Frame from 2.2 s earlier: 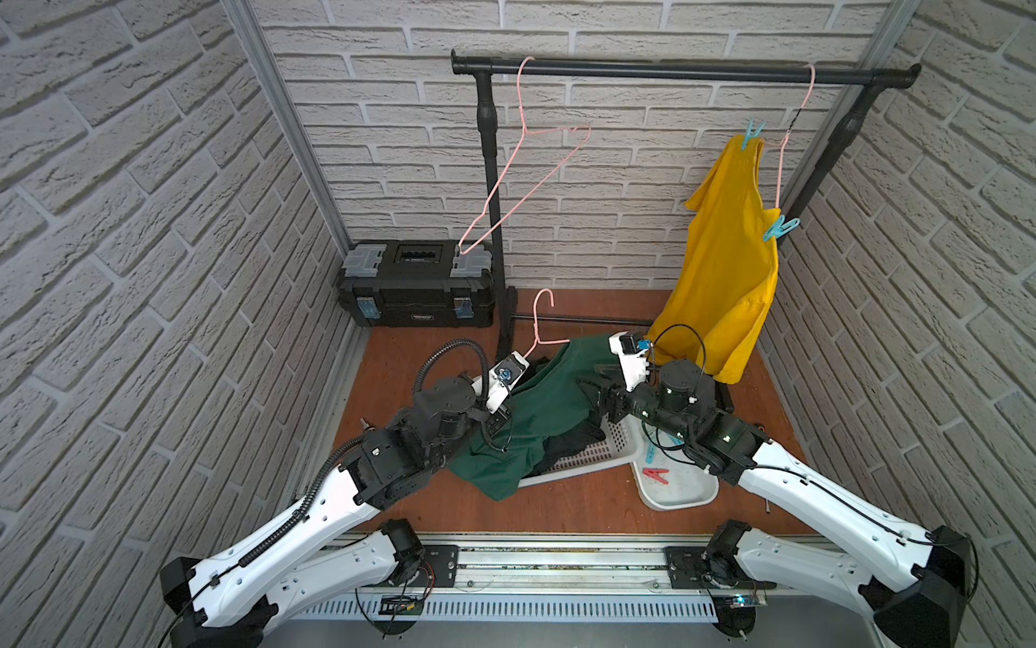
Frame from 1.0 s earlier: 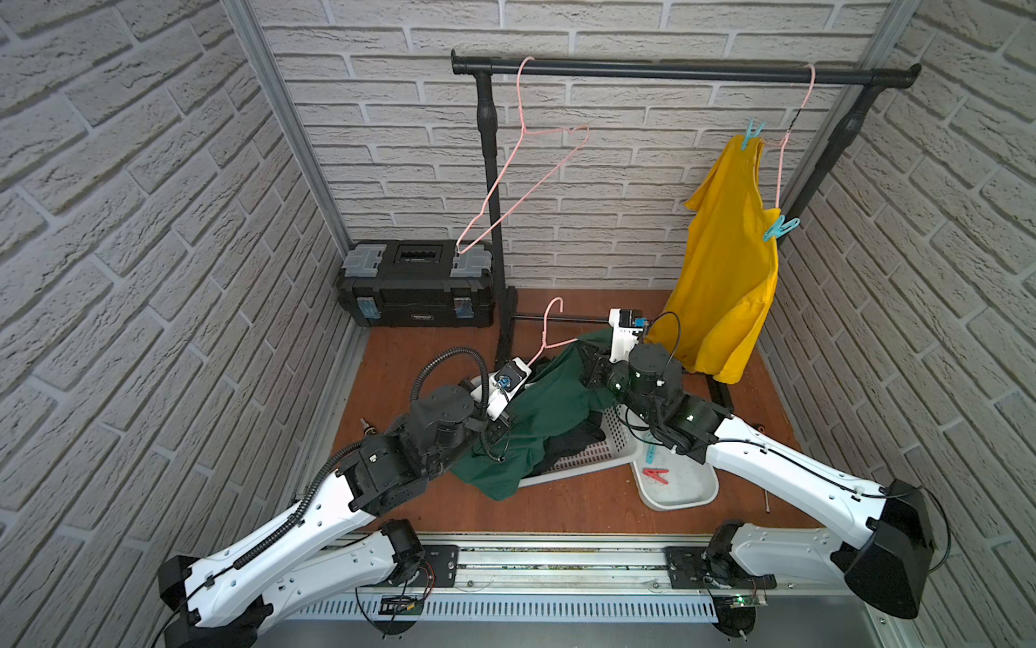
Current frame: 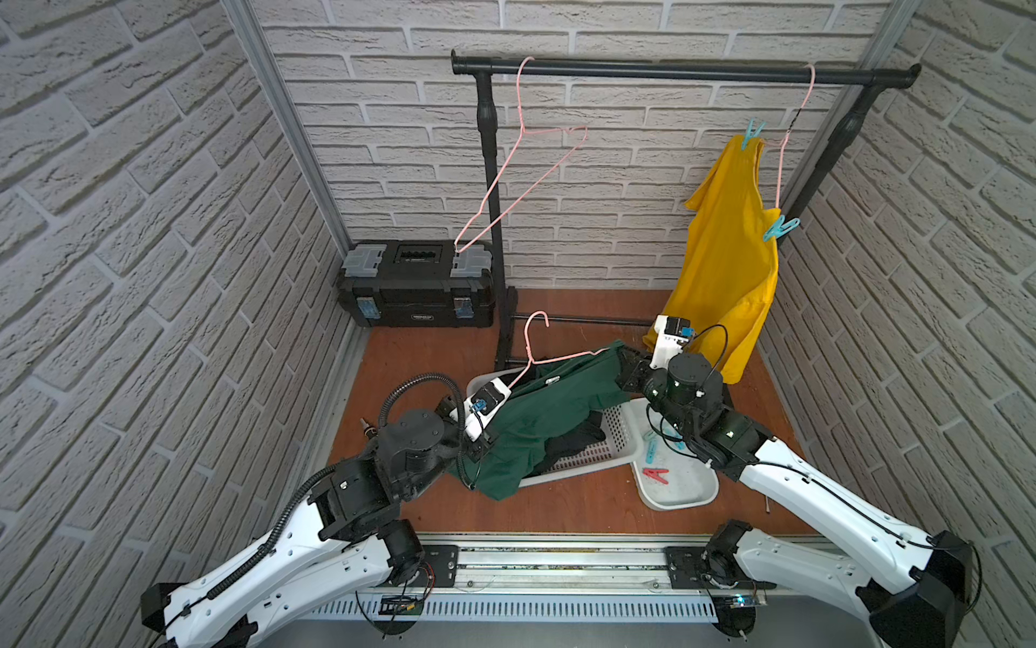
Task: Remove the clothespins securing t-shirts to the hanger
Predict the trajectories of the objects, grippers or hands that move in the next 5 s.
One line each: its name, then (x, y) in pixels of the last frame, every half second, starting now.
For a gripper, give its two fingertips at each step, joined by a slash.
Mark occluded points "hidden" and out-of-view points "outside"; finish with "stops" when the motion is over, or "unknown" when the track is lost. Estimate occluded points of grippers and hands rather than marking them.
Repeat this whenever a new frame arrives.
pink wire hanger: (544, 369) (547, 377) (551, 380) (556, 379) (548, 359) (536, 334) (538, 330) (540, 326) (553, 316) (572, 303) (581, 289)
robot's left gripper: (501, 394)/(503, 396) (503, 407)/(505, 409) (504, 411)/(506, 414) (510, 412)/(512, 414) (509, 387)/(511, 389) (500, 368)/(503, 370) (494, 366)/(497, 367) (500, 361)/(502, 362) (522, 354)/(524, 355) (544, 336)/(546, 337) (560, 322)/(562, 323)
robot's right gripper: (620, 344)/(620, 344) (630, 347)/(630, 347) (635, 347)/(636, 348) (634, 350)/(634, 350) (615, 349)/(615, 349) (566, 362)/(566, 362) (529, 369)/(529, 369) (545, 413)/(545, 413) (560, 413)/(570, 410) (553, 419)/(571, 413) (556, 418)/(578, 404)

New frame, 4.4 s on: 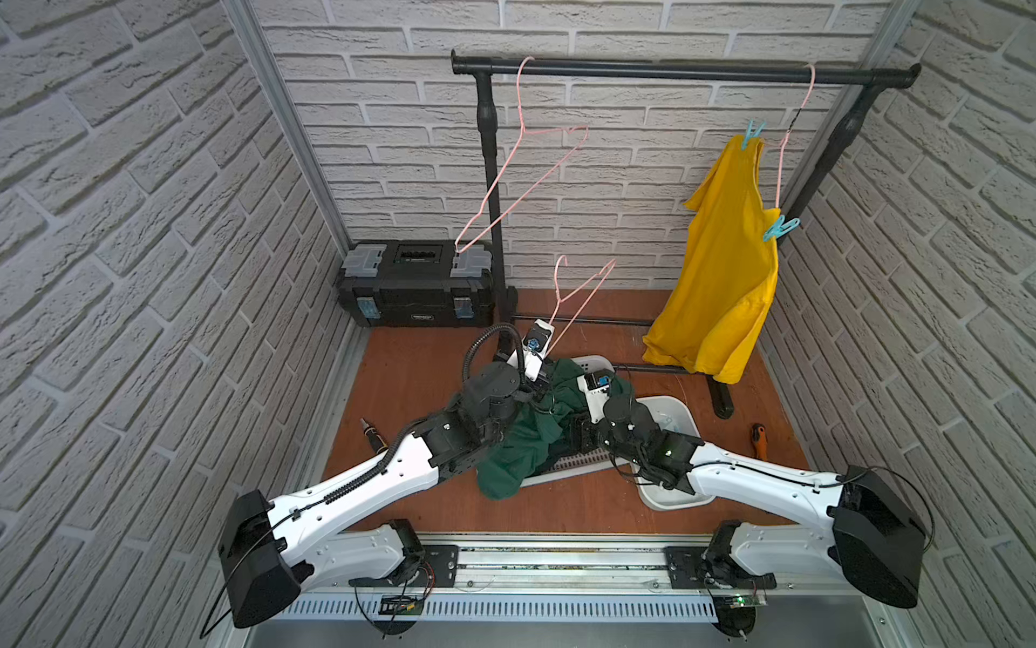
pink wire hanger: (570, 306) (579, 292) (578, 282) (568, 282) (565, 281) (572, 280) (577, 277) (571, 271) stops
robot's left gripper: (540, 340)/(543, 341) (558, 327)/(560, 328) (549, 310)/(551, 311) (537, 306)/(539, 306) (543, 308)/(545, 308) (551, 309)/(553, 310) (548, 300)/(550, 300) (543, 294)/(545, 295) (546, 280)/(548, 280) (543, 278)/(545, 279) (550, 284)/(552, 285)
robot's right gripper: (554, 416)/(571, 411) (555, 419)/(577, 406) (556, 422)/(580, 405) (552, 414)/(574, 396) (541, 388)/(560, 373) (538, 384)/(538, 384) (525, 410)/(525, 410) (533, 430)/(533, 429) (543, 442)/(551, 435) (560, 414)/(574, 405) (553, 379)/(564, 373)

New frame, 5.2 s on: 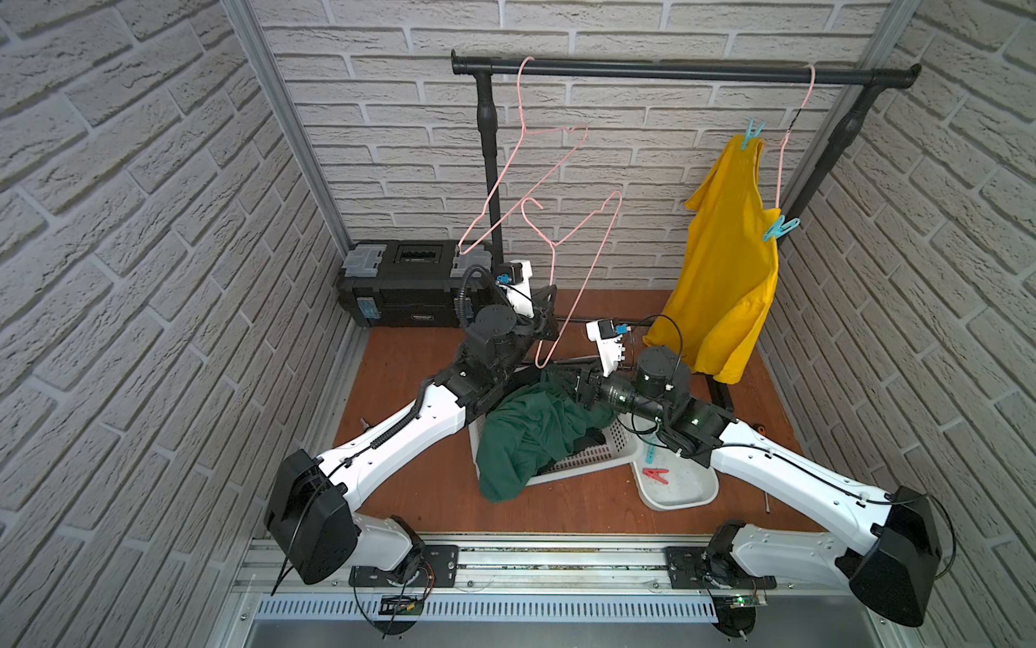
pink wire hanger: (571, 269) (575, 269) (576, 268) (591, 257) (623, 221) (620, 177) (617, 133) (615, 130) (601, 148) (596, 160) (586, 162)
robot's left gripper: (553, 288)/(555, 288) (556, 291)/(558, 292) (557, 291)/(559, 291) (538, 291)/(566, 295) (516, 310)/(559, 319) (507, 349)/(548, 361) (510, 357)/(550, 369) (512, 358)/(552, 370) (512, 358)/(552, 371) (509, 359)/(549, 371) (528, 350)/(569, 367)
robot's right gripper: (548, 368)/(557, 364) (536, 355)/(543, 353) (532, 355)/(534, 354) (540, 348)/(541, 348) (562, 308)/(562, 308) (552, 256)/(553, 256) (547, 236)/(547, 236) (546, 228)/(547, 228) (547, 241)/(553, 241) (570, 269)/(582, 266) (604, 348)/(624, 339)

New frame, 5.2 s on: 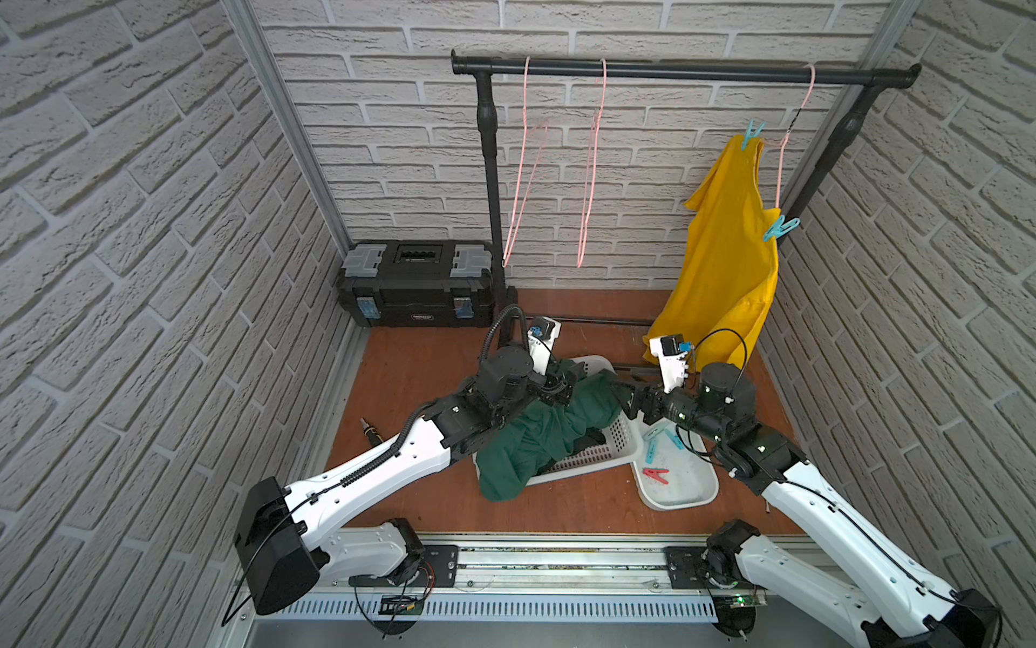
yellow t-shirt: (722, 272) (722, 272) (722, 272) (722, 272) (722, 272) (722, 271) (720, 268) (716, 265) (708, 264) (702, 264) (693, 263)
pink hanger with dark neck: (780, 156) (780, 156) (780, 156) (780, 156) (780, 156) (779, 156) (776, 156) (770, 156) (763, 155) (757, 153) (747, 151)
blue clothespin: (780, 228) (780, 228) (780, 228) (780, 228) (780, 228) (778, 228) (768, 227) (749, 222) (734, 217) (724, 215) (708, 210)
teal clothespin: (751, 134) (751, 134) (751, 134) (751, 134) (751, 134) (752, 134) (759, 134) (769, 135) (775, 136) (775, 133) (769, 130)
robot's left gripper: (541, 346)/(583, 366) (584, 319)/(626, 345) (640, 292)/(685, 326) (695, 257)/(743, 292) (736, 251)/(784, 286) (747, 254)/(797, 290) (740, 249)/(775, 270) (738, 253)/(757, 265) (721, 230)/(727, 234) (710, 233)/(713, 234) (694, 226)/(696, 228)
robot's right gripper: (607, 383)/(630, 372) (614, 421)/(644, 409) (618, 427)/(650, 416) (618, 429)/(650, 420) stops

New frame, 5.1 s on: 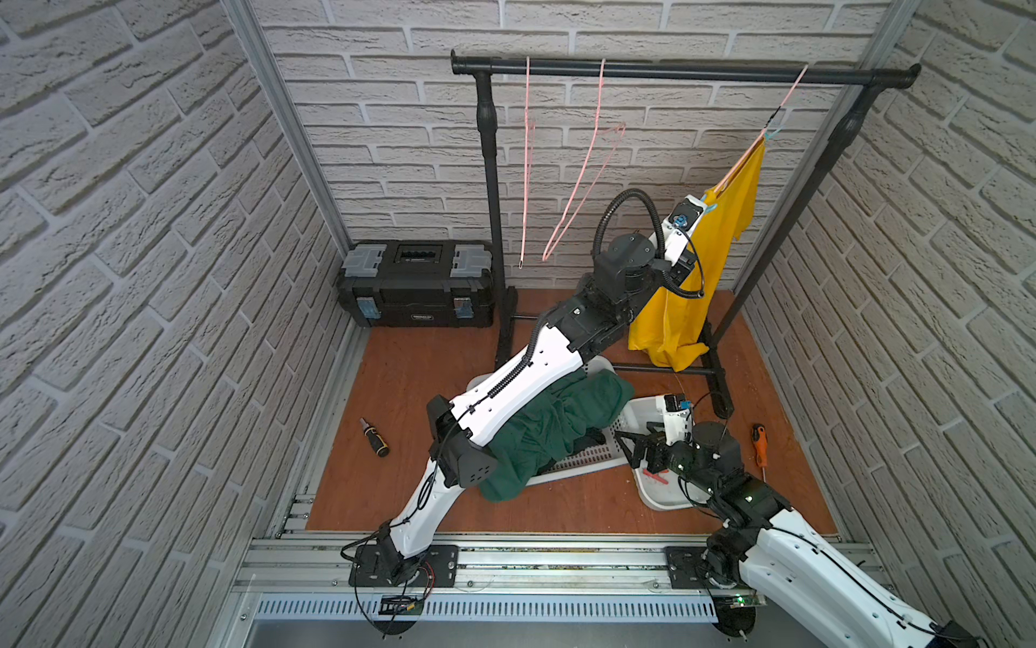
yellow t-shirt: (691, 262) (678, 259) (664, 259) (654, 259) (648, 256) (640, 250) (636, 245) (621, 241) (603, 241) (598, 244) (599, 230)
pink hanger with dark neck: (745, 151) (724, 149) (698, 150) (680, 151) (674, 147) (671, 139) (674, 131) (660, 123) (637, 124) (624, 129) (629, 111)
blue clothespin: (704, 209) (678, 206) (654, 209) (636, 212) (630, 203) (633, 190) (638, 180) (625, 176) (599, 182) (579, 188) (576, 168)
teal clothespin: (767, 130) (749, 125) (729, 124) (714, 123) (706, 118) (701, 110) (701, 103) (685, 97) (665, 103) (664, 109) (686, 87)
robot's left gripper: (688, 225)/(691, 227) (661, 222)/(664, 224) (625, 222)/(627, 224) (620, 230)/(623, 231) (613, 218)/(615, 220) (616, 205)/(619, 206) (622, 193)/(625, 195) (609, 187)/(612, 189) (585, 205)/(588, 207) (563, 208)/(567, 210) (562, 199)/(565, 202)

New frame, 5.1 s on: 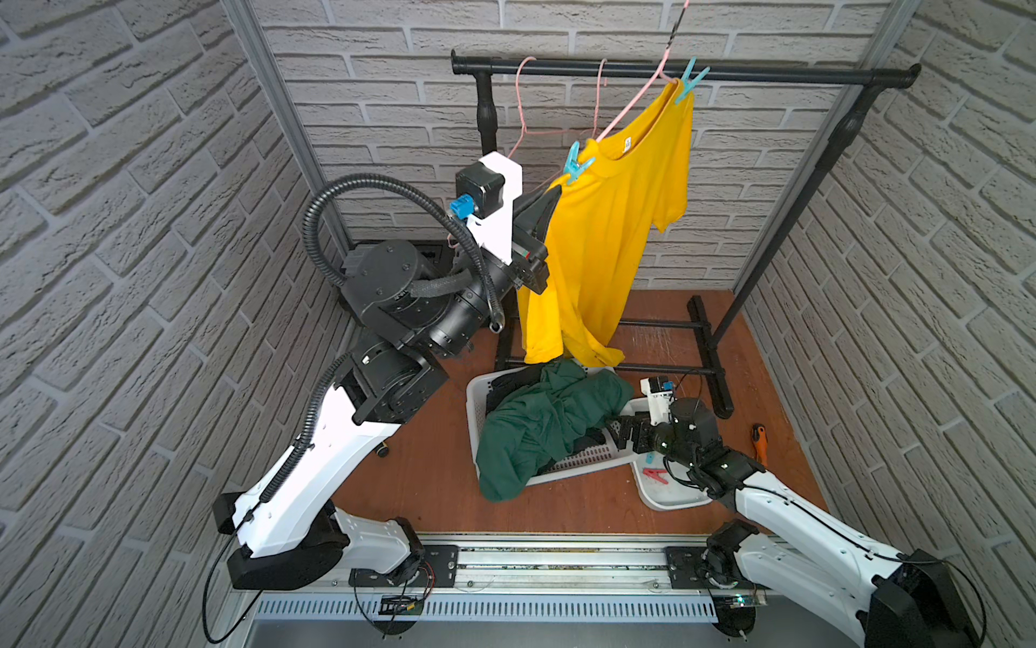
green t-shirt: (546, 426) (546, 426) (546, 426) (546, 426) (546, 429) (548, 432) (558, 430) (568, 427) stops
yellow t-shirt: (599, 227) (592, 194) (575, 227) (524, 305) (509, 365) (528, 392) (544, 395) (559, 395) stops
pink hanger with dark neck: (631, 107) (615, 55) (589, 82) (535, 163) (519, 272) (546, 332) (561, 350) (572, 363) stops
blue clothespin: (576, 164) (544, 115) (508, 142) (447, 241) (460, 322) (502, 364) (523, 379) (539, 389) (541, 394) (539, 395) (534, 386)
teal clothespin: (691, 81) (701, 19) (682, 45) (618, 148) (581, 251) (595, 320) hidden hidden hidden hidden hidden
white laundry basket: (552, 421) (552, 421) (552, 421) (552, 421) (552, 421) (552, 421) (561, 419) (570, 416) stops
robot's left gripper: (557, 187)/(561, 189) (524, 146)/(529, 148) (493, 165)/(497, 167) (440, 264)/(443, 266) (449, 342)/(452, 343) (492, 380)/(494, 382) (512, 405)/(514, 406) (529, 405)/(531, 406) (530, 410)/(531, 411) (528, 412)/(530, 413) (506, 412)/(539, 435)
robot's right gripper: (604, 417)/(634, 413) (603, 416)/(633, 412) (602, 413)/(633, 408) (610, 406)/(643, 400) (623, 391)/(657, 384) (614, 380)/(643, 372) (609, 351)/(632, 347) (592, 338)/(607, 337) (591, 329)/(602, 327) (589, 327)/(590, 327) (589, 328)/(590, 328)

